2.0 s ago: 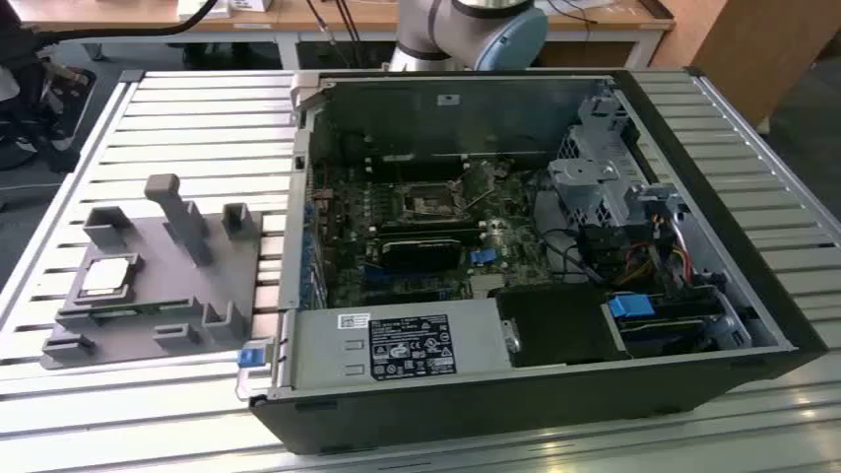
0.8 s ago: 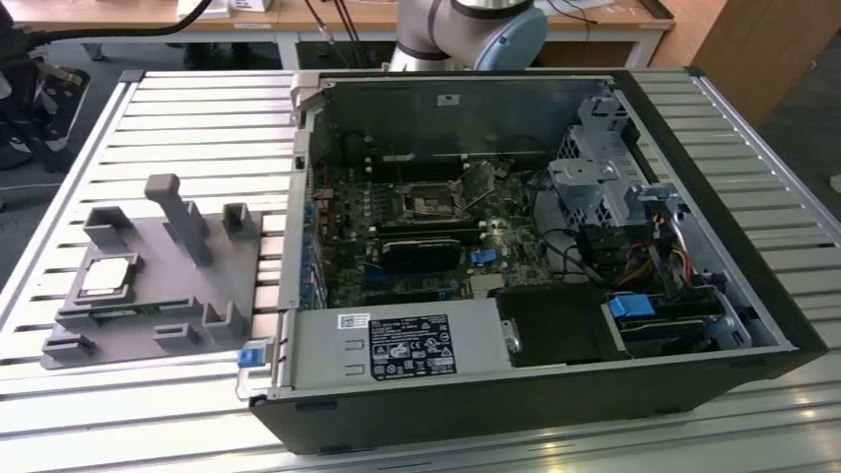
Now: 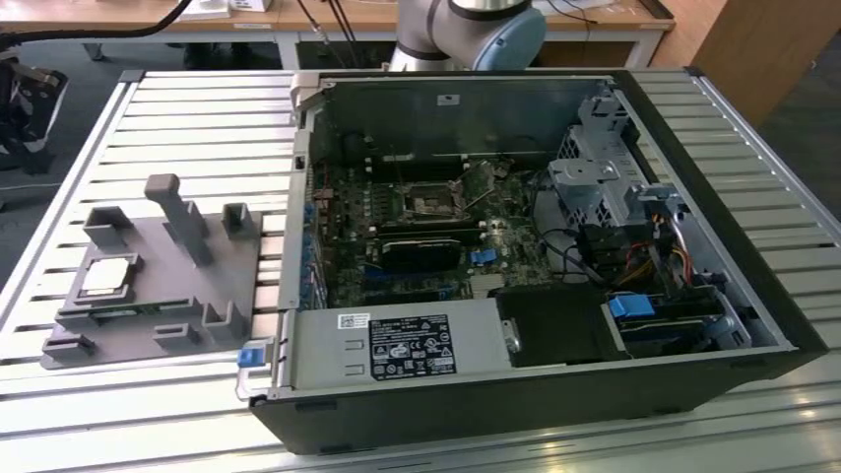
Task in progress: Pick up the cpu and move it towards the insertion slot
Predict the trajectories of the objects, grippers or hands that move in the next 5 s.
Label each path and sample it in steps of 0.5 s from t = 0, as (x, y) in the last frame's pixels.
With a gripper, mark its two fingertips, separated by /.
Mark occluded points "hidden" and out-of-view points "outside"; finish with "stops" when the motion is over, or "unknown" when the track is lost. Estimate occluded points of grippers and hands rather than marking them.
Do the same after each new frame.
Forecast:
gripper: (40, 166)/(40, 166) (32, 168)/(32, 168) (32, 172)/(32, 172) (36, 178)/(35, 178) (37, 182)/(36, 182) (36, 185)/(35, 185) (35, 188)/(34, 188) (40, 190)/(31, 191) (47, 193)/(30, 194) (52, 196)/(28, 197) (55, 198)/(29, 199)

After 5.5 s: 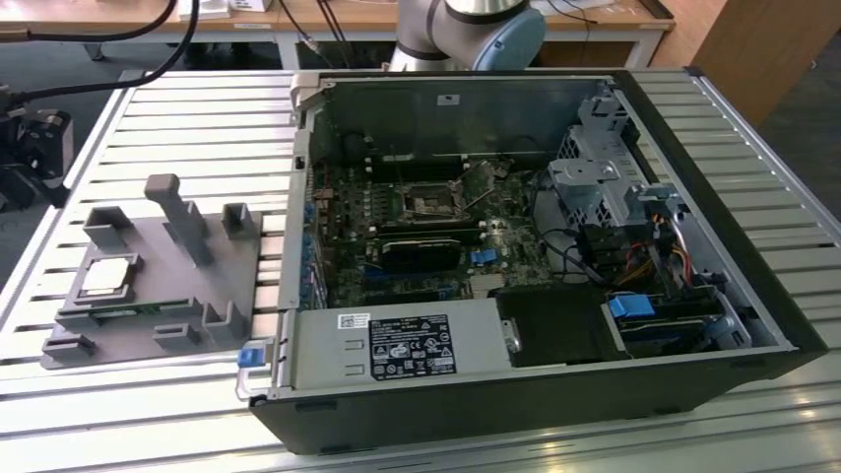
gripper: (59, 200)/(27, 202) (60, 202)/(28, 204) (61, 204)/(29, 206) (68, 204)/(22, 207) (69, 206)/(23, 208) (70, 207)/(23, 210) (69, 209)/(23, 212) (70, 213)/(24, 215) (72, 216)/(25, 218) stops

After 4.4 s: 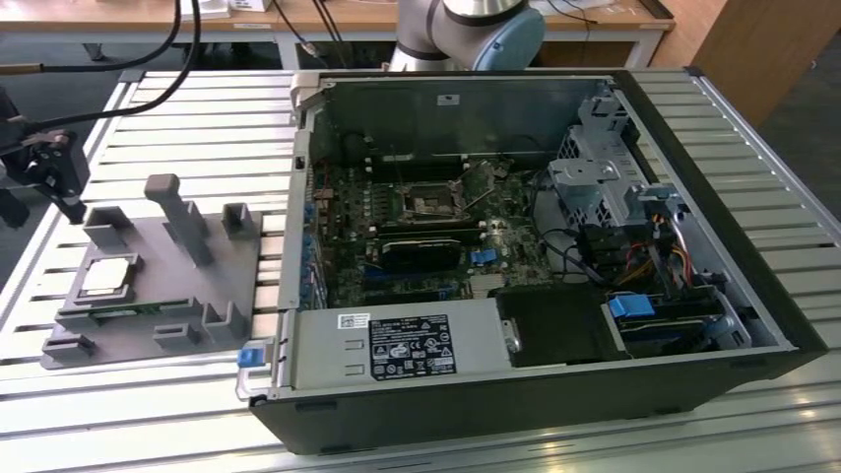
gripper: (75, 216)/(22, 220) (77, 218)/(24, 222) (79, 220)/(26, 223) (80, 222)/(28, 225) (82, 224)/(30, 227) (83, 226)/(32, 229) (85, 228)/(34, 231) (86, 231)/(35, 234) (87, 234)/(36, 237) stops

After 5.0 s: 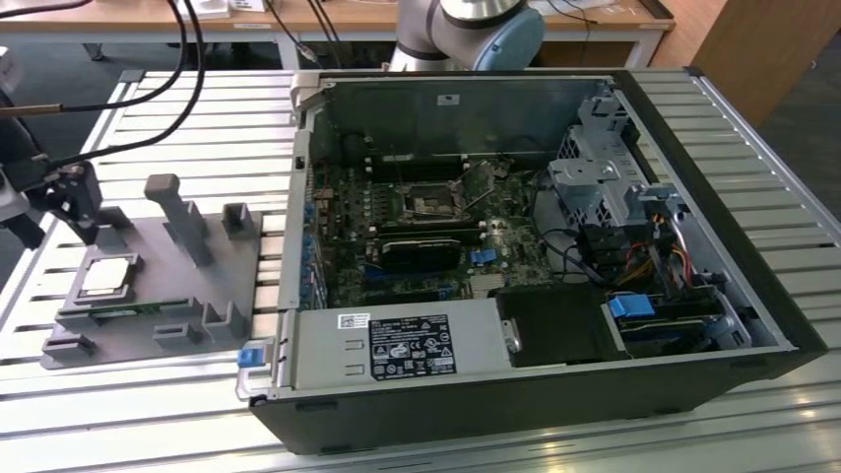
gripper: (88, 238)/(39, 241) (90, 240)/(40, 243) (93, 243)/(41, 247) (97, 246)/(42, 250) (99, 249)/(45, 253) (101, 251)/(47, 255) (102, 253)/(48, 256) (104, 255)/(50, 259) (108, 257)/(54, 261) (112, 259)/(59, 262) (115, 261)/(62, 265)

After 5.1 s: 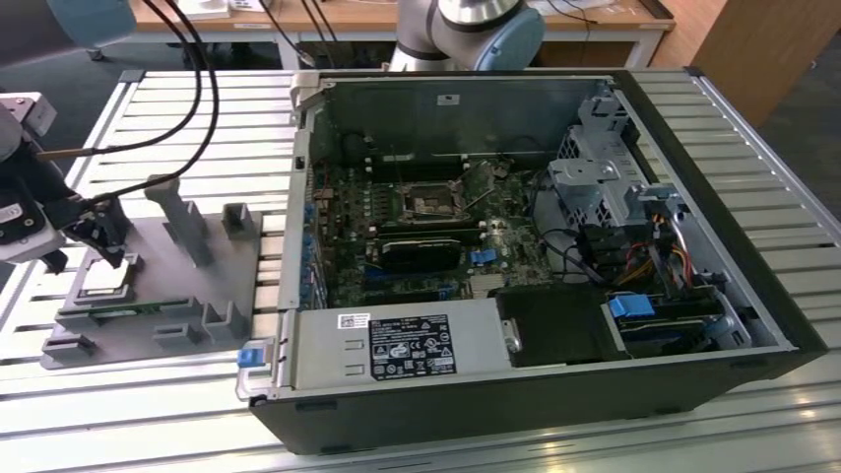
gripper: (115, 261)/(63, 266) (118, 264)/(66, 269) (121, 267)/(70, 272) (125, 269)/(74, 274) (126, 270)/(76, 275) (128, 272)/(78, 277) (130, 274)/(81, 278) stops

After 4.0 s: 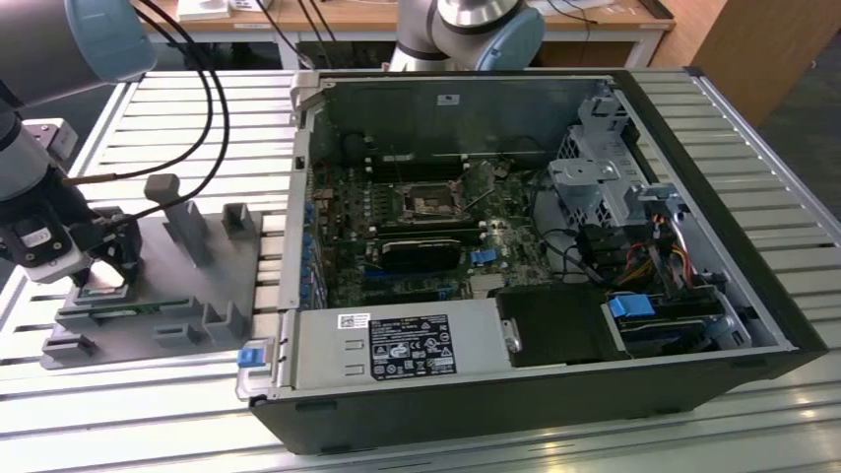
gripper: (131, 275)/(83, 280) (129, 276)/(86, 280) (129, 276)/(86, 279) (128, 274)/(86, 278) (128, 273)/(86, 277) (129, 274)/(86, 278) (128, 274)/(88, 278) (127, 274)/(87, 277) (124, 270)/(84, 274) (120, 266)/(80, 270) (118, 264)/(78, 267)

